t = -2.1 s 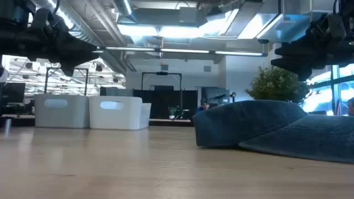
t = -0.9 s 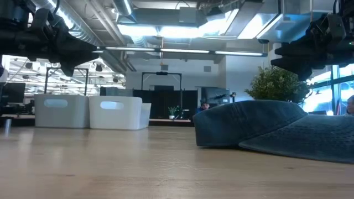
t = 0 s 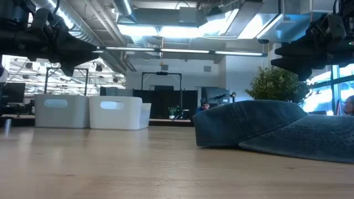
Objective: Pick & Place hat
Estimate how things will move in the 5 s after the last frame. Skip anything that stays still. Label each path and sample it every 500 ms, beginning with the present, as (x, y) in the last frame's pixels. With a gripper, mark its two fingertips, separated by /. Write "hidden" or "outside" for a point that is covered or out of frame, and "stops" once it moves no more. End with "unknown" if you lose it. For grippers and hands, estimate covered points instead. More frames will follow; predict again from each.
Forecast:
robot's left gripper: (99, 56)/(97, 50) (99, 56)/(97, 50) (99, 56)/(97, 50) (99, 56)/(97, 50) (99, 56)/(97, 50) (99, 56)/(97, 49) (99, 54)/(97, 48) (98, 55)/(93, 38) (97, 37)/(88, 20) (29, 63)/(13, 47) outside
robot's right gripper: (274, 52)/(270, 62) (274, 52)/(270, 62) (274, 52)/(270, 62) (274, 52)/(270, 62) (274, 52)/(270, 62) (273, 51)/(270, 61) (271, 55)/(270, 64) (270, 58)/(270, 67) (269, 64)/(269, 72) stops

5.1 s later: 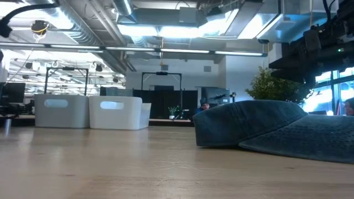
blue denim visor hat: hidden hidden hidden (109, 56) (122, 75) (117, 62) (103, 63) (88, 69) (75, 76) (65, 84) (61, 87)
robot's left gripper: outside outside (55, 36)/(55, 36) (105, 38)/(105, 38) (117, 59)/(117, 59) (112, 46)/(112, 46) (104, 26)/(104, 26) (90, 49)/(90, 49) (72, 63)/(72, 63) (62, 68)/(62, 68) (66, 73)/(65, 73)
robot's right gripper: (268, 66)/(270, 74) (268, 66)/(270, 74) (267, 68)/(270, 76) (267, 72)/(270, 78) (267, 74)/(270, 81) stops

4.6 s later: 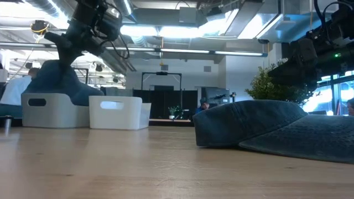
blue denim visor hat: (62, 86) (60, 87) (60, 95) (60, 95) (60, 95) (60, 95) (60, 96) (61, 98) (62, 99) stops
robot's left gripper: (63, 70)/(63, 70) (65, 73)/(64, 73) (71, 58)/(74, 60) (39, 63)/(49, 65) (36, 82)/(47, 85) (32, 83)/(44, 86) (30, 89)/(43, 93) (33, 98)/(45, 103) (41, 101)/(52, 105) (51, 91)/(61, 94) (57, 86)/(65, 88)

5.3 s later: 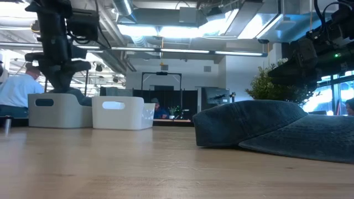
blue denim visor hat: (64, 100) (63, 101) (63, 102) (66, 102) (67, 100) (64, 96) (62, 92) (71, 78) (90, 64) (84, 67) (71, 80)
robot's left gripper: (59, 90)/(66, 92) (52, 98)/(58, 102) (52, 103)/(54, 104) (63, 102)/(63, 102) (66, 101)/(68, 103) (66, 102)/(67, 102) (62, 82)/(62, 82) (69, 63)/(69, 63) (90, 41)/(90, 41) (86, 48)/(86, 48) (65, 67)/(65, 67)

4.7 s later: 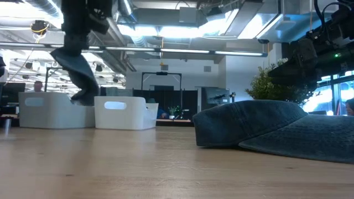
blue denim visor hat: (77, 75) (67, 83) (58, 90) stops
robot's left gripper: (79, 55)/(79, 55) (55, 74)/(55, 74) (60, 82)/(60, 82) (66, 73)/(68, 76) (132, 67)/(134, 67) (160, 49)/(161, 46) (160, 50)/(161, 47) (156, 60)/(157, 57) stops
robot's right gripper: (267, 75)/(270, 81) (267, 74)/(270, 81) (267, 75)/(270, 81) (267, 74)/(270, 81) (268, 66)/(267, 74) (260, 60)/(259, 64) (257, 96)/(264, 96) (244, 100)/(253, 101) (248, 108)/(257, 108) (243, 120)/(252, 119) (238, 110)/(239, 110)

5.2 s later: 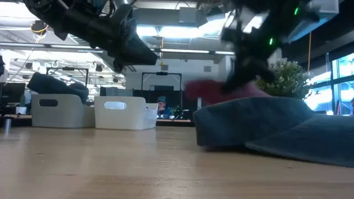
pink visor hat: (232, 99) (205, 69) (186, 67) (179, 59) (175, 53) (166, 52) (147, 54) (129, 68) (121, 87) stops
robot's left gripper: (156, 62)/(157, 59) (154, 66)/(156, 55) (154, 61)/(155, 46) (159, 48)/(159, 31) (159, 40)/(157, 25) (158, 37)/(158, 33) (152, 25)/(152, 21) (140, 38)/(140, 36) (140, 67)/(141, 66) (138, 73)/(140, 71) (134, 67)/(139, 62)
robot's right gripper: (221, 90)/(220, 90) (199, 62)/(199, 62) (181, 61)/(180, 61) (171, 48)/(171, 48) (170, 46)/(170, 46) (169, 49)/(167, 44) (200, 51)/(201, 38) (242, 72)/(244, 65) (239, 72)/(241, 65) (239, 72)/(241, 65) (242, 77)/(244, 71)

